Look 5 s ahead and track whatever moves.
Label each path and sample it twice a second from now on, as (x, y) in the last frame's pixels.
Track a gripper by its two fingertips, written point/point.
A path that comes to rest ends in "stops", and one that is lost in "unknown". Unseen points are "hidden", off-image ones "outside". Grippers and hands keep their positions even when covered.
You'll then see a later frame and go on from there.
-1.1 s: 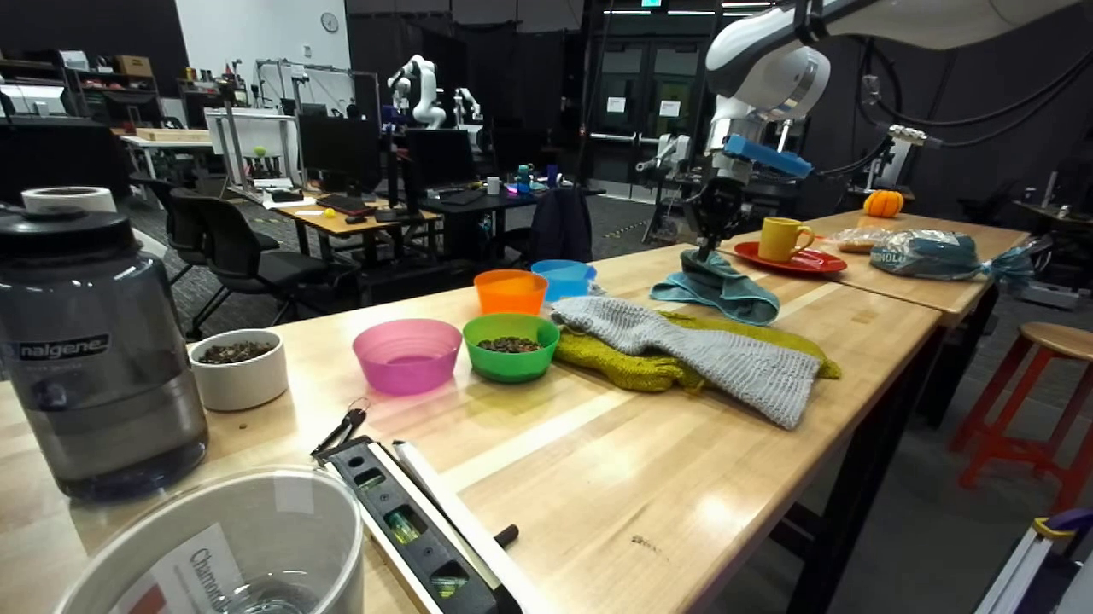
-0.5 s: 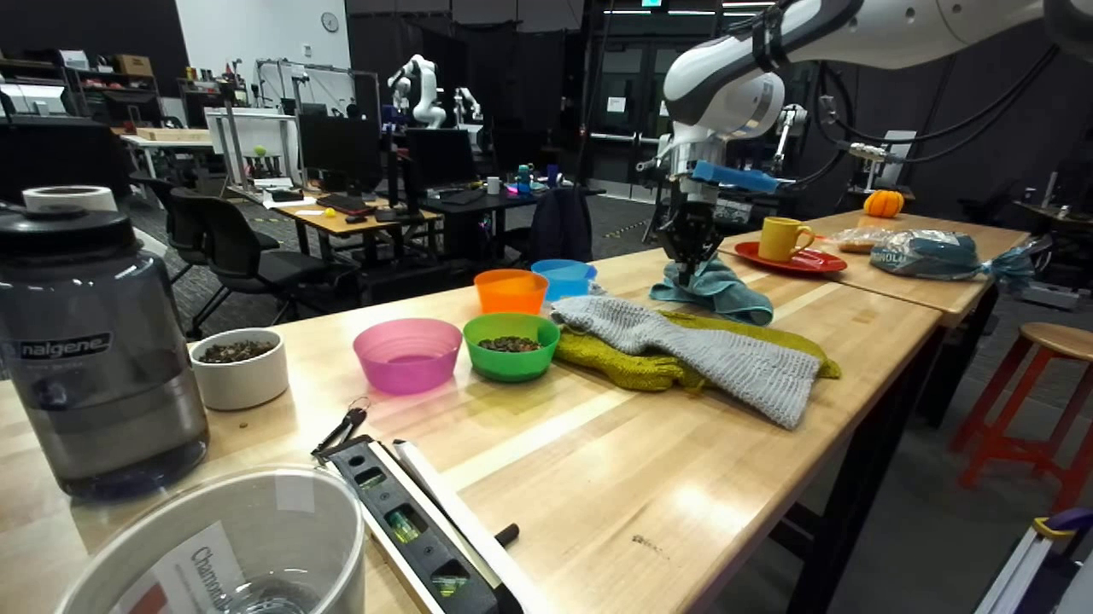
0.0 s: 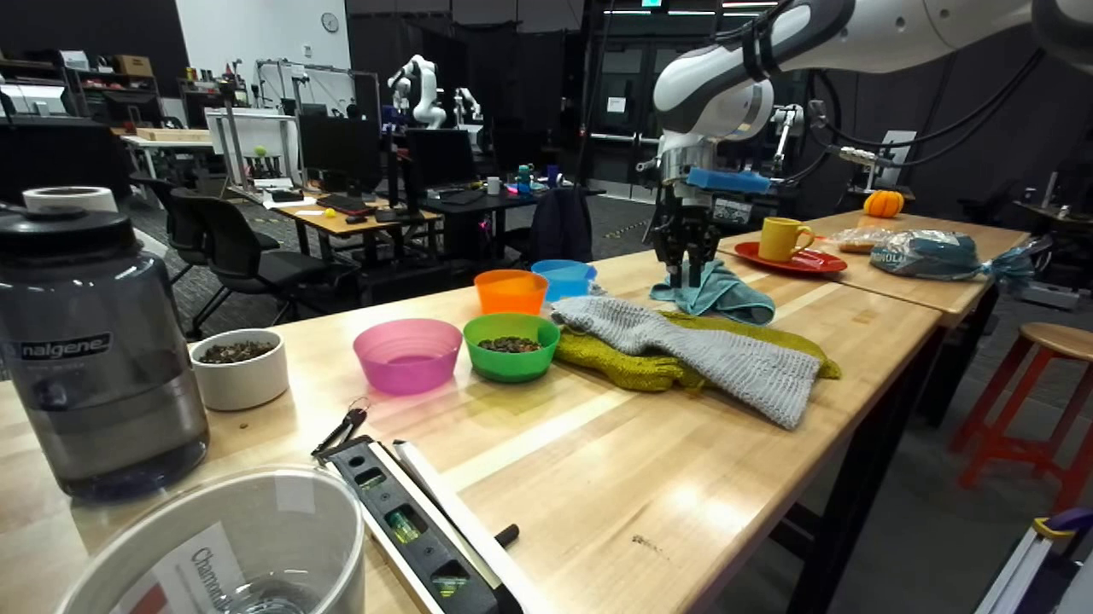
teal towel: (712, 292) (712, 292) (712, 292) (712, 293) (707, 293) (684, 292) (652, 290) (639, 290) stops
gripper: (694, 288)/(677, 289) (713, 265)/(678, 270) (721, 263)/(687, 268) (714, 280)/(699, 282) (701, 288)/(699, 289) (676, 287)/(674, 287) (634, 285)/(633, 285) (615, 284)/(611, 285) (626, 276)/(606, 281) (645, 256)/(614, 262) (669, 241)/(640, 246)

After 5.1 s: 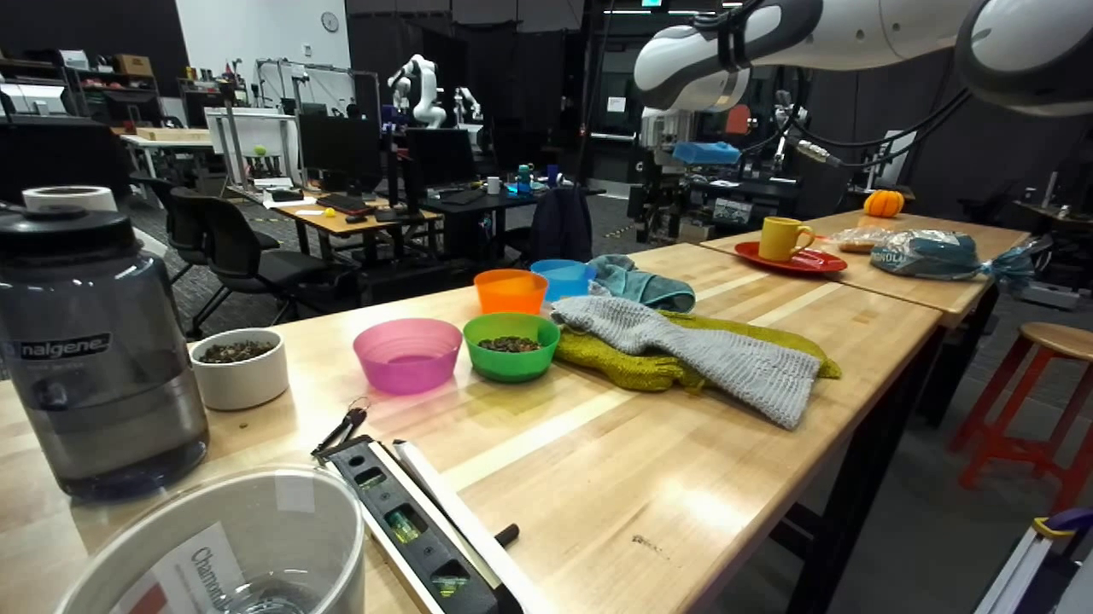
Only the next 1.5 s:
gripper: (673, 238)/(644, 243) (708, 229)/(680, 230) (752, 229)/(724, 229) (791, 234)/(765, 232)

